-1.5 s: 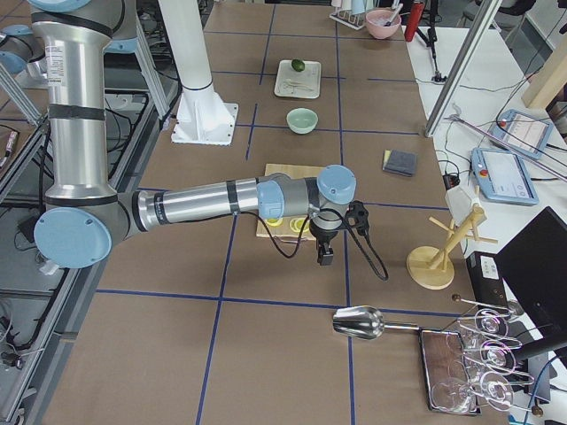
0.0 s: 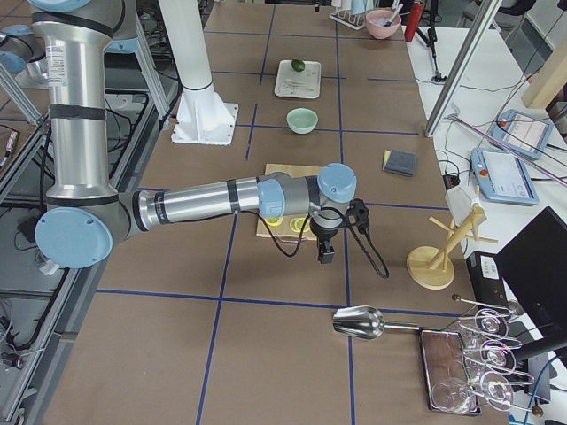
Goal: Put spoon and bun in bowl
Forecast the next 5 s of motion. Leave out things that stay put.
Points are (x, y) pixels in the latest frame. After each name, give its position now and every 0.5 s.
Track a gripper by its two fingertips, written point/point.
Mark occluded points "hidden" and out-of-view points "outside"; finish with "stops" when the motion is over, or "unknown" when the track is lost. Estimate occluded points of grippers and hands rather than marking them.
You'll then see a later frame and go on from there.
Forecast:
white spoon: (296, 85) (296, 85) (296, 85) (296, 85) (296, 85) (296, 85) (296, 85) (299, 94) (302, 103) (307, 114) (308, 116)
left gripper: outside outside (305, 74)/(311, 69) (302, 80)/(309, 75) (301, 87)/(306, 81) (302, 88)/(305, 84) (303, 90)/(305, 87) (306, 96)/(308, 93) (308, 102)/(310, 99) (309, 108)/(311, 105) (315, 96)/(316, 92)
right gripper: (327, 263)/(324, 259) (328, 263)/(325, 258) (328, 262)/(326, 258) (328, 262)/(325, 257) (328, 260)/(325, 256) (329, 258)/(326, 254) (330, 256)/(327, 251) (329, 254)/(326, 249) (328, 251)/(325, 246) (327, 247)/(324, 243) (319, 226)/(317, 221)

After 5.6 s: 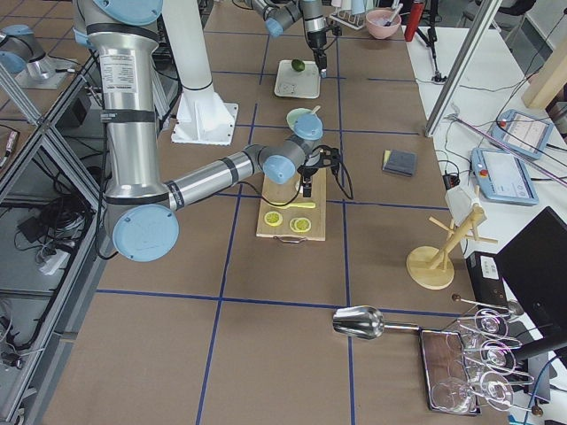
white bun: (305, 187) (305, 187) (305, 187) (305, 178) (305, 149) (306, 120) hidden hidden hidden hidden (299, 119)
left gripper: (323, 77)/(322, 72) (323, 74)/(322, 69) (323, 71)/(322, 66) (324, 64)/(323, 59) (328, 47)/(327, 42) (332, 30)/(331, 26) (330, 24)/(329, 20) (327, 20)/(326, 15) (324, 16)/(323, 11) outside outside
right gripper: (307, 197)/(307, 190) (305, 196)/(305, 189) (302, 195)/(303, 188) (300, 186)/(303, 179) (299, 156)/(308, 150) (299, 125)/(312, 121) (301, 128)/(312, 124) (304, 138)/(312, 133) (307, 147)/(311, 141) (313, 191)/(315, 185) (320, 241)/(320, 235)

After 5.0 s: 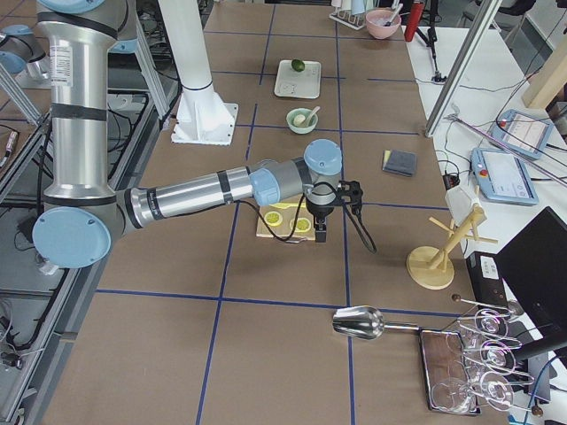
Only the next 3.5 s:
right gripper: (321, 243)/(320, 236) (314, 254)/(314, 248) (308, 265)/(309, 259) (304, 273)/(305, 268) (306, 276)/(306, 271) (307, 279)/(308, 273) (309, 281)/(309, 276) (310, 282)/(311, 277)

